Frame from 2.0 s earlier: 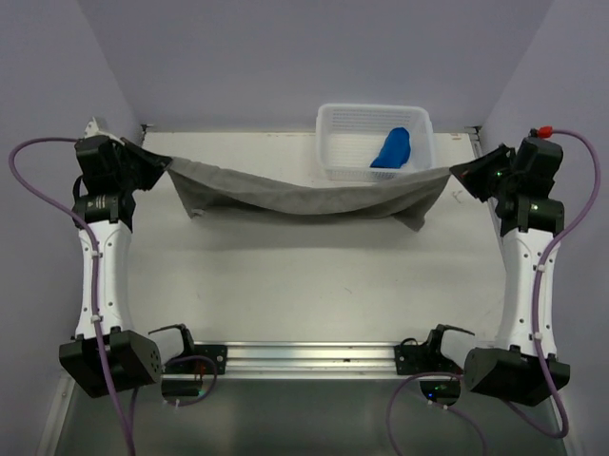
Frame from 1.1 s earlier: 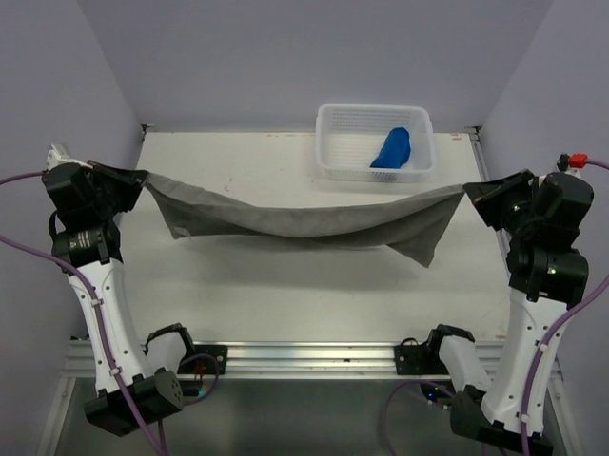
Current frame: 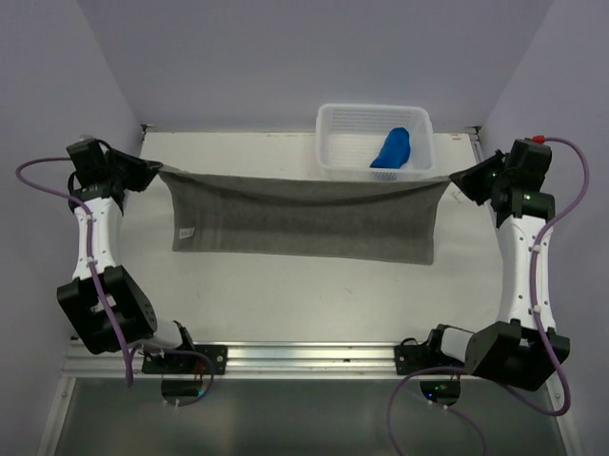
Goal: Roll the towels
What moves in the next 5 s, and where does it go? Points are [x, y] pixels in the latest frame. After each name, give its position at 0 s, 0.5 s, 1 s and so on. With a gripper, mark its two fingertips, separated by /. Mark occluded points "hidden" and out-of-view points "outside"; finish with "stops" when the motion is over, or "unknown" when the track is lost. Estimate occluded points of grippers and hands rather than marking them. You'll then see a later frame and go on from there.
grey towel: [304, 219] [304, 224] [303, 228] [303, 229] [303, 229] [303, 229] [303, 229] [303, 229] [303, 229] [304, 231] [353, 229]
robot's left gripper: [159, 165]/[159, 164] [170, 181]/[170, 181] [179, 209]/[179, 209] [182, 229]/[183, 227] [174, 240]/[185, 224] [155, 228]/[175, 208] [179, 197]/[207, 183] [186, 199]/[214, 187] [188, 200]/[216, 188] [190, 200]/[218, 188] [193, 199]/[221, 188]
robot's right gripper: [454, 177]/[455, 177] [446, 194]/[446, 194] [435, 226]/[436, 227] [430, 248]/[430, 248] [425, 245]/[437, 260] [427, 236]/[441, 250] [425, 234]/[440, 242] [426, 239]/[438, 245] [422, 237]/[434, 243] [427, 240]/[428, 241] [473, 209]/[474, 209]

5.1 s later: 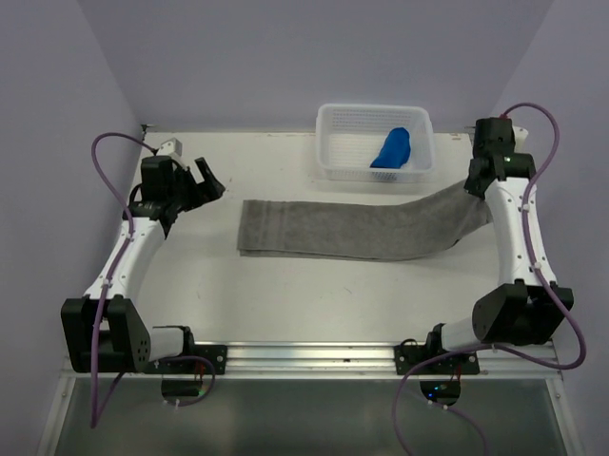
grey towel: [366, 229] [353, 227] [336, 226] [325, 227] [317, 228] [309, 227] [303, 227] [300, 228] stops
robot's left gripper: [194, 198]/[223, 188] [200, 197]/[229, 187] [200, 197]/[228, 188] [201, 196]/[229, 188] [201, 196]/[230, 187] [202, 198]/[231, 189] [202, 198]/[231, 189] [197, 195]/[226, 186] [201, 195]/[230, 187] [247, 202]/[273, 201] [264, 226]/[290, 226]
robot's right gripper: [484, 194]/[485, 195] [425, 178]/[426, 178] [333, 189]/[333, 189] [287, 200]/[288, 200] [278, 200]/[279, 200] [275, 192]/[276, 192] [265, 186]/[266, 186] [244, 214]/[261, 215] [317, 197]/[329, 201] [368, 245]/[379, 252] [357, 238]/[367, 245]

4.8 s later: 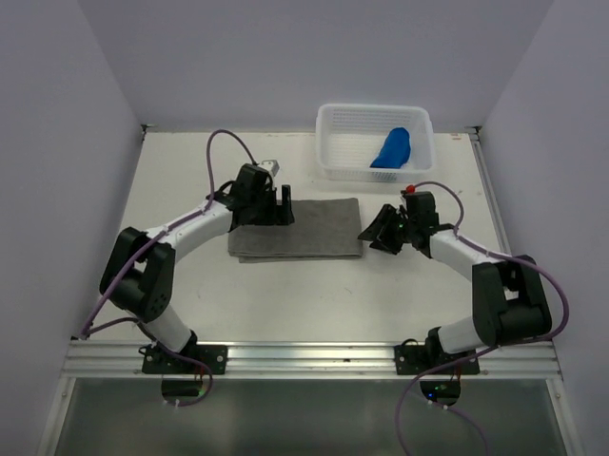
grey towel: [296, 229] [295, 229] [292, 235] [288, 243] [284, 251] [283, 251] [281, 251] [280, 251] [280, 251] [282, 253] [287, 254]
robot's left gripper: [267, 219]/[292, 220] [261, 234]/[287, 233] [257, 240]/[284, 241] [248, 256]/[277, 256] [276, 204]/[306, 204] [332, 212]/[353, 215] [331, 220]/[351, 223] [334, 225]/[353, 228] [333, 224]/[345, 226] [338, 226]/[338, 226] [344, 222]/[344, 222]
robot's right gripper: [359, 237]/[370, 244] [354, 243]/[364, 250] [350, 252]/[353, 254] [347, 262]/[359, 268] [350, 261]/[358, 266] [351, 271]/[354, 272] [348, 269]/[350, 271] [347, 269]/[348, 270] [348, 270]/[349, 271] [350, 270]/[352, 271] [356, 267]/[357, 267]

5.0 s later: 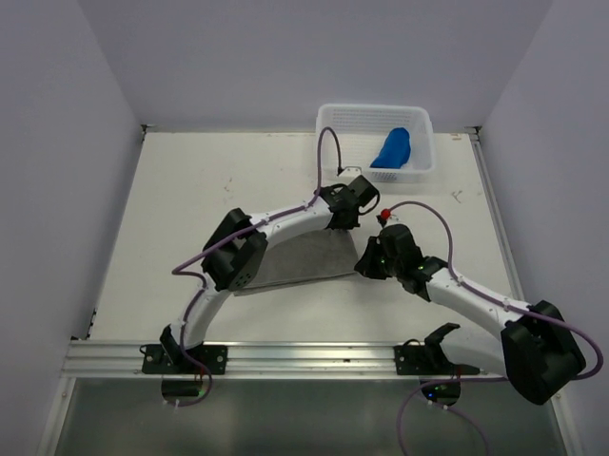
grey towel: [287, 254] [291, 251] [286, 249] [280, 249] [275, 248] stops
robot's left gripper: [344, 221]/[345, 221] [349, 214]/[350, 214] [342, 213]/[343, 213] [331, 215]/[332, 215] [324, 213]/[325, 213] [317, 215]/[317, 215] stops
robot's right gripper: [356, 267]/[357, 267] [361, 263]/[362, 263] [350, 264]/[351, 264] [340, 264]/[341, 264] [328, 263]/[329, 263] [319, 263]/[323, 262] [316, 250]/[328, 251] [326, 244]/[337, 249] [319, 249]/[331, 254] [325, 244]/[340, 249] [329, 253]/[342, 259]

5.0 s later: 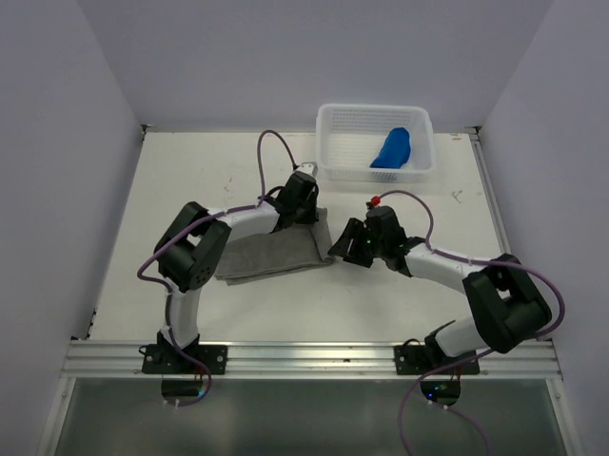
grey towel: [274, 246] [274, 246] [273, 246] [273, 251] [283, 263] [289, 269] [290, 269] [290, 269] [289, 269] [285, 268] [283, 271]
robot's left gripper: [315, 215]/[315, 215] [314, 216]/[315, 216] [314, 216]/[314, 216] [308, 219]/[315, 219] [305, 225]/[317, 225] [307, 226]/[319, 226] [308, 220]/[325, 219] [319, 224]/[336, 222] [320, 232]/[338, 230] [319, 229]/[334, 228] [324, 232]/[324, 232]
robot's right gripper: [329, 252]/[343, 258] [324, 253]/[336, 259] [323, 255]/[327, 257] [325, 258]/[325, 258] [347, 260]/[348, 260] [352, 263]/[352, 262] [353, 263]/[353, 263] [352, 263]/[352, 263] [350, 262]/[350, 262] [345, 262]/[345, 262] [339, 264]/[340, 264]

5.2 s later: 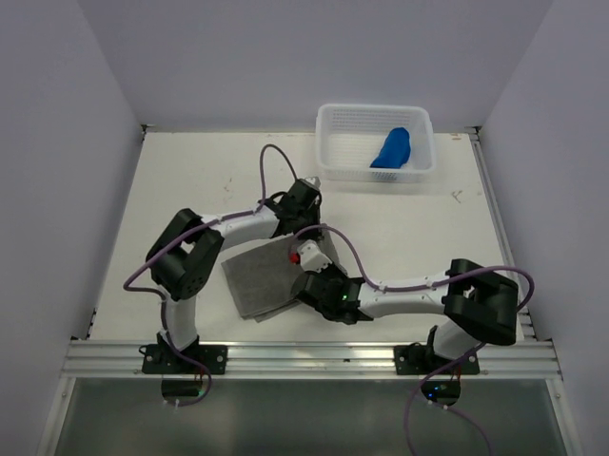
grey towel: [282, 273] [273, 279] [265, 282] [260, 285] [258, 286] [258, 286] [258, 286] [263, 283] [272, 279] stops
robot's left gripper: [321, 236]/[321, 236] [313, 240]/[313, 240] [303, 244]/[303, 244] [295, 243]/[295, 243] [292, 244]/[292, 244] [292, 244]/[292, 244] [292, 243]/[293, 242] [286, 224]/[303, 222] [289, 226]/[306, 223] [294, 221]/[309, 220] [306, 234]/[308, 234]
robot's right gripper: [336, 268]/[336, 268] [324, 276]/[324, 276] [314, 280]/[315, 279] [308, 283]/[318, 276] [311, 269]/[331, 267] [302, 276]/[320, 274] [308, 277]/[310, 276] [317, 274]/[319, 273] [319, 272]/[322, 270] [314, 277]/[316, 276] [312, 277]/[313, 275]

